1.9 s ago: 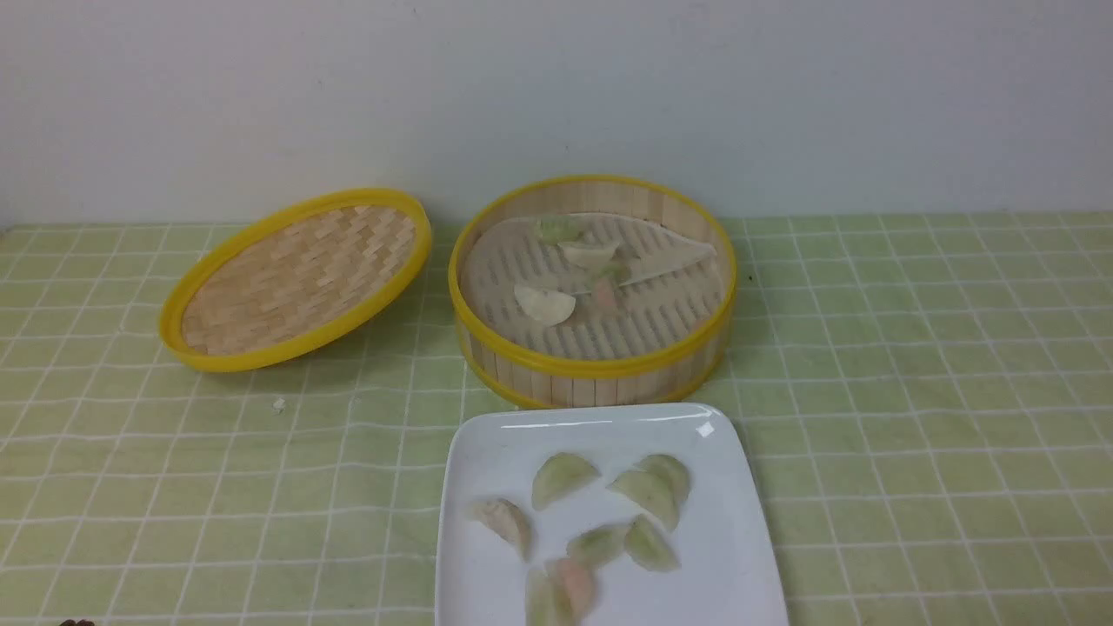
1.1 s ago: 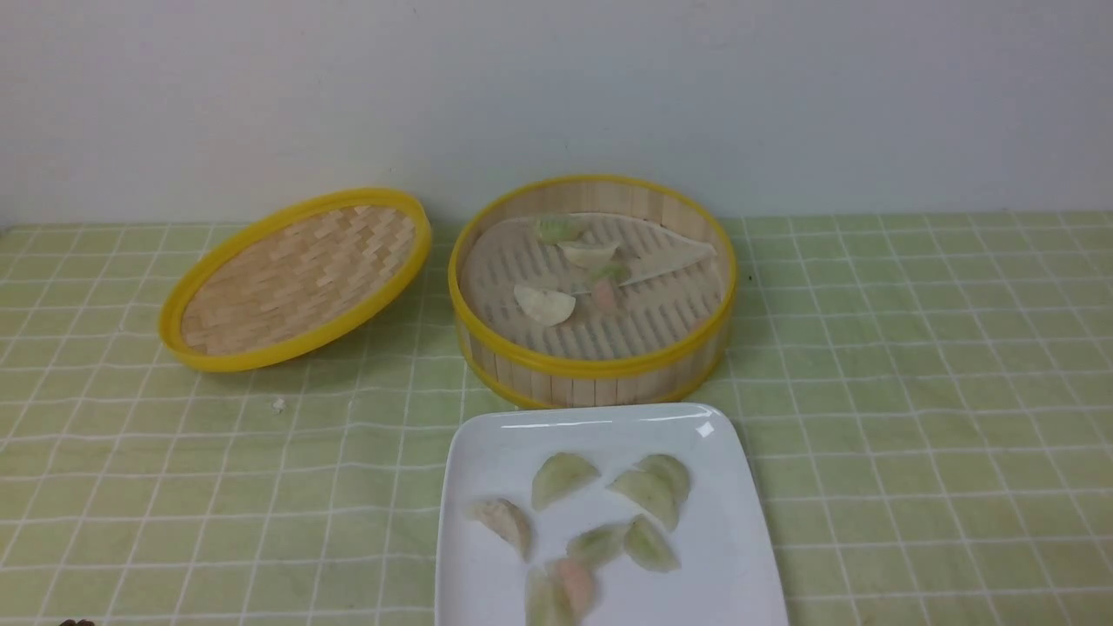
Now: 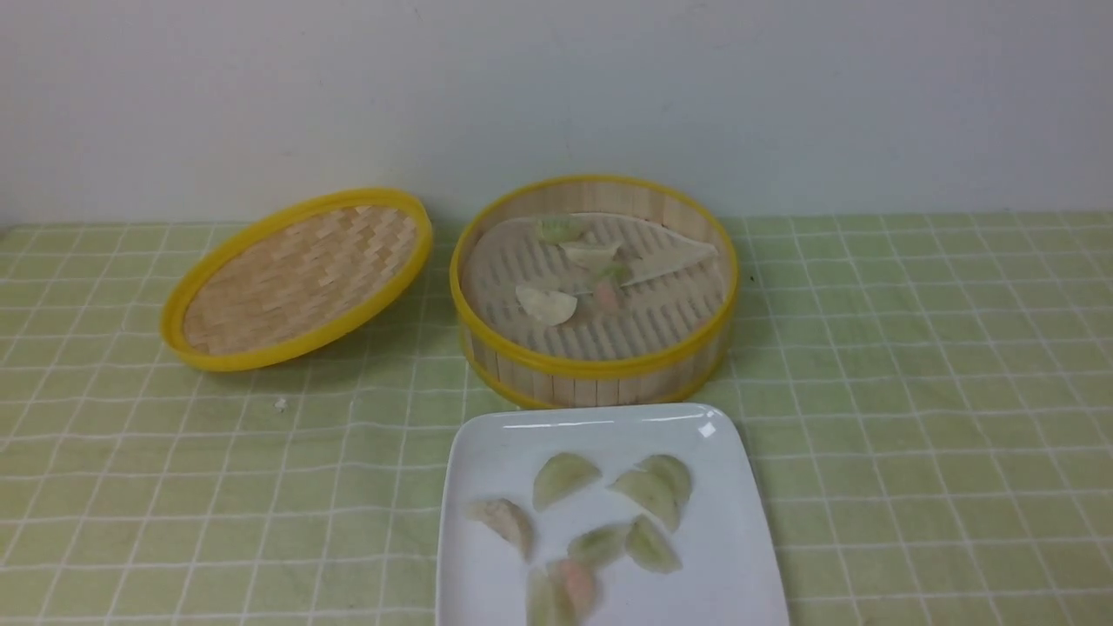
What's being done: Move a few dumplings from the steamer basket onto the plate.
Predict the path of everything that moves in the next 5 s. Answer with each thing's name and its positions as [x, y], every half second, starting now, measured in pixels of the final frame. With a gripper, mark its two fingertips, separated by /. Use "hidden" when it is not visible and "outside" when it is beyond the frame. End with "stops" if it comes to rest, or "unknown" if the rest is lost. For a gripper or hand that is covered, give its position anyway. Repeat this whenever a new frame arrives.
white dumpling: [544, 304] [544, 304] [544, 304] [541, 306] [530, 315] [513, 342] [501, 450] [506, 596] stops
robot's left gripper: outside [335, 257]/[335, 257] [514, 244]/[514, 245] [531, 267]/[571, 303] [543, 299]/[566, 315] [530, 195]/[558, 211] [513, 507]/[541, 521] [512, 563]/[556, 588] [490, 418]/[494, 420] [338, 297]/[338, 297] [211, 300]/[211, 300]
robot's right gripper: outside outside [1084, 332]/[1084, 332] [1065, 324]/[1065, 324] [1059, 331]/[1059, 331] [1056, 332]/[1056, 332] [1053, 357]/[1053, 357] [1000, 325]/[1000, 325] [744, 242]/[746, 241] [616, 278]/[649, 265] [592, 301]/[618, 289]

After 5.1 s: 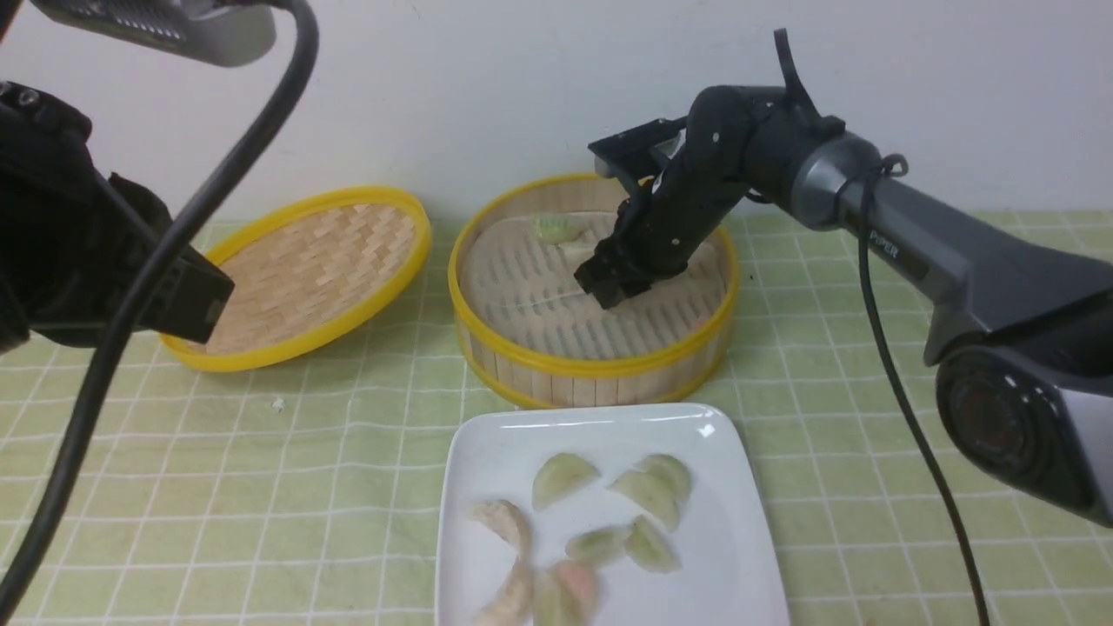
pink dumpling: hidden [663, 224] [624, 476] [613, 514] stops
robot's left gripper: [210, 300]/[210, 300] [202, 297]/[202, 297] [209, 281]/[209, 281] [209, 285]/[209, 285] [272, 252]/[272, 252] [340, 160]/[340, 160] [224, 235]/[224, 235] [51, 422]/[51, 422] outside [62, 585]/[62, 585] outside
robot's right gripper: [602, 297]/[619, 289] [639, 212]/[658, 206] [607, 469]/[631, 460] [623, 382]/[645, 373] [1110, 171]/[1110, 171] outside outside stops

